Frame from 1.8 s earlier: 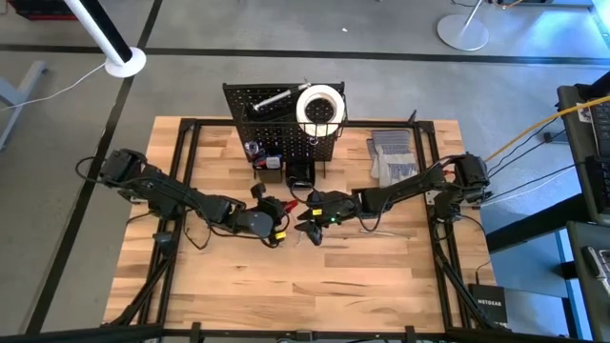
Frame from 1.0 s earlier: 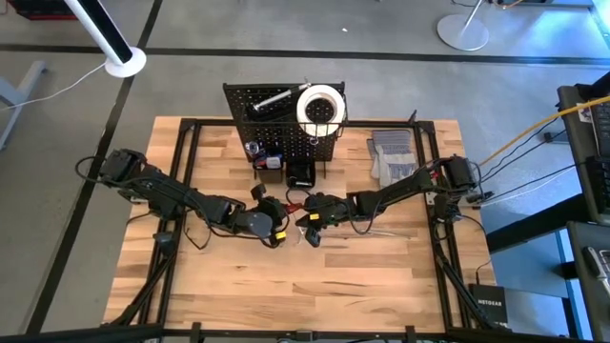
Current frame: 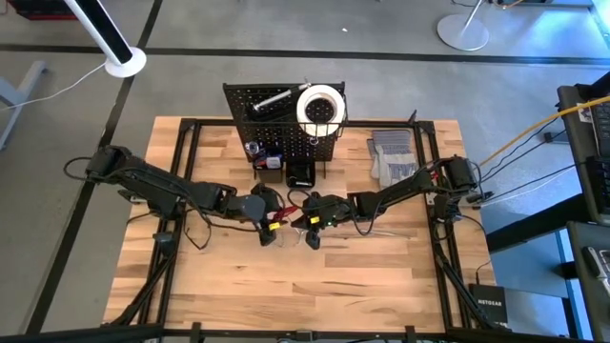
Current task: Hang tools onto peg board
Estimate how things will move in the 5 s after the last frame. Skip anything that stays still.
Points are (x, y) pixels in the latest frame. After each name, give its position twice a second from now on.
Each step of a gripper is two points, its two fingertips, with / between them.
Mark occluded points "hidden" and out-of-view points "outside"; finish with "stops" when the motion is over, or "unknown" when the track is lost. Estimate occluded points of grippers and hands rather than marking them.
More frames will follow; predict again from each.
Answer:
red-handled pliers: (286, 212) (284, 214) (252, 187) (248, 163) (259, 158) stops
robot's left gripper: (285, 210)/(287, 220) (286, 214)/(287, 216) (254, 187)/(255, 190) (242, 159)/(243, 162) (256, 159)/(258, 162) (265, 163)/(266, 166) (253, 158)/(258, 169) (238, 202)/(242, 213) (260, 235)/(263, 246) (260, 248)/(263, 260) (258, 250)/(261, 262)
robot's right gripper: (292, 224)/(292, 224) (292, 226)/(292, 225) (296, 225)/(296, 220) (296, 225)/(296, 220) (296, 225)/(296, 220) (296, 226)/(297, 221) (296, 226)/(297, 221) (297, 226)/(297, 221) (295, 228)/(296, 223) (281, 237)/(281, 231) (274, 240)/(273, 231)

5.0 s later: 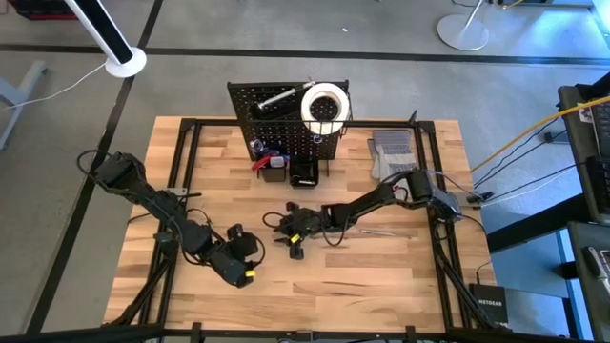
small metal hook: (280, 239) hidden hidden hidden hidden hidden (299, 176) stops
robot's left gripper: (258, 250)/(261, 262) (259, 248)/(263, 259) (263, 236)/(267, 248) (265, 235)/(271, 244) (267, 225)/(274, 233) (268, 228)/(275, 237) stops
robot's right gripper: (274, 240)/(273, 231) (272, 240)/(272, 233) (273, 235)/(273, 234) (287, 216)/(287, 215) (303, 171)/(303, 171) (300, 168)/(303, 163) (320, 200)/(322, 190) (309, 234)/(308, 223) (305, 238)/(305, 228) (306, 238)/(306, 234) (306, 236)/(306, 236)

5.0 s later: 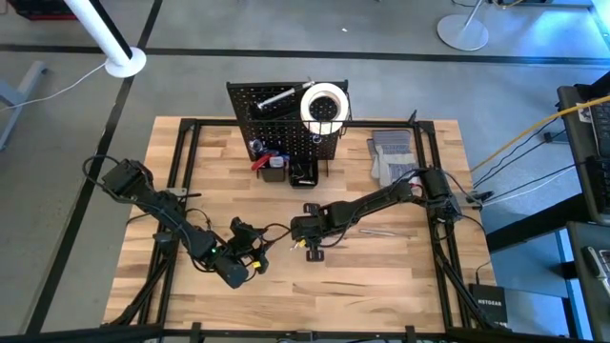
small silver screw: (295, 245) (299, 221) (303, 197) (305, 182) (305, 182) hidden hidden hidden hidden hidden (305, 182)
robot's left gripper: (269, 230)/(276, 240) (269, 230)/(276, 240) (269, 231)/(276, 240) (282, 233)/(287, 244) (314, 201)/(319, 212) (317, 205)/(316, 216) (318, 207)/(316, 217) (314, 214)/(314, 215) (315, 213)/(315, 215) (316, 219)/(316, 219) (314, 226)/(314, 226)
robot's right gripper: (306, 236)/(306, 236) (309, 217)/(309, 217) (309, 190)/(309, 190) (334, 217)/(334, 217) (357, 221)/(357, 221) (360, 214)/(361, 214) (360, 214)/(361, 213) (360, 213)/(361, 212) (360, 214)/(361, 213) (359, 220)/(359, 219) (351, 226)/(354, 220)

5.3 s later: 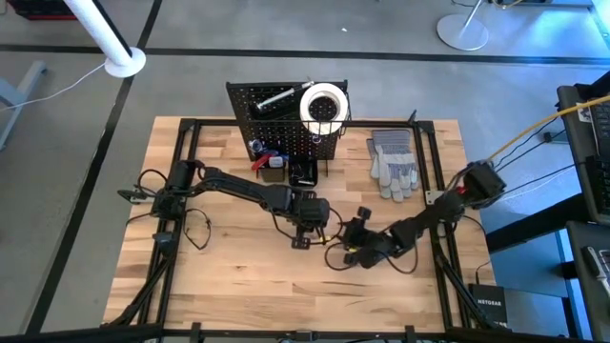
robot's left gripper: (314, 226)/(314, 226) (307, 231)/(306, 234) (308, 226)/(307, 233) (307, 226)/(307, 231) (307, 231)/(307, 231) (309, 234)/(309, 234) (311, 234)/(311, 234) (311, 234)/(311, 234) (311, 234)/(311, 234) (308, 235)/(308, 235) (308, 238)/(308, 238)
robot's right gripper: (336, 234)/(339, 224) (332, 235)/(335, 225) (328, 240)/(330, 229) (328, 240)/(330, 229) (319, 242)/(319, 231) (314, 237)/(314, 226) (313, 236)/(313, 226) (315, 237)/(314, 226) (315, 230)/(315, 225) (315, 228)/(314, 224) (314, 236)/(313, 226)

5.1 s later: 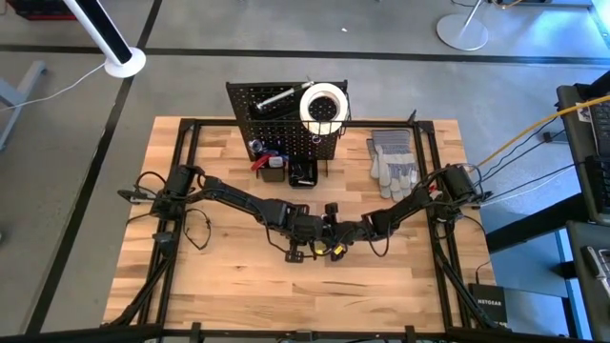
robot's left gripper: (308, 237)/(308, 237) (314, 235)/(314, 235) (305, 235)/(304, 237) (303, 231)/(302, 238) (301, 235)/(301, 237) (303, 235)/(303, 235) (305, 234)/(305, 234) (308, 234)/(308, 234) (306, 233)/(306, 233) (284, 232)/(284, 240) (280, 239)/(281, 246)
robot's right gripper: (314, 236)/(313, 226) (313, 243)/(311, 232) (316, 237)/(315, 227) (321, 236)/(321, 225) (321, 236)/(320, 225) (321, 242)/(320, 232) (314, 240)/(313, 230) (307, 235)/(307, 224) (307, 229)/(307, 228) (310, 222)/(310, 222) (305, 181)/(305, 180)

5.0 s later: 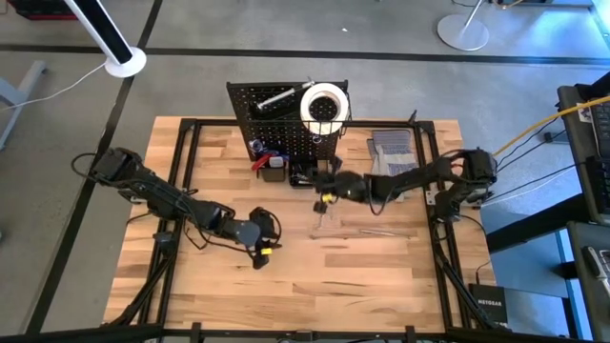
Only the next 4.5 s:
robot's left gripper: (280, 239)/(281, 246) (281, 236)/(282, 243) (283, 234)/(284, 241) (298, 231)/(299, 237) (313, 228)/(316, 234) (311, 226)/(313, 233) (310, 234)/(312, 240) (303, 232)/(306, 239) (307, 226)/(310, 237) (307, 228)/(311, 238)
robot's right gripper: (305, 181)/(305, 180) (304, 176)/(306, 170) (321, 206)/(322, 193) (331, 212)/(332, 205) (329, 219)/(329, 218) (324, 229)/(324, 229) (323, 232)/(323, 232) stops

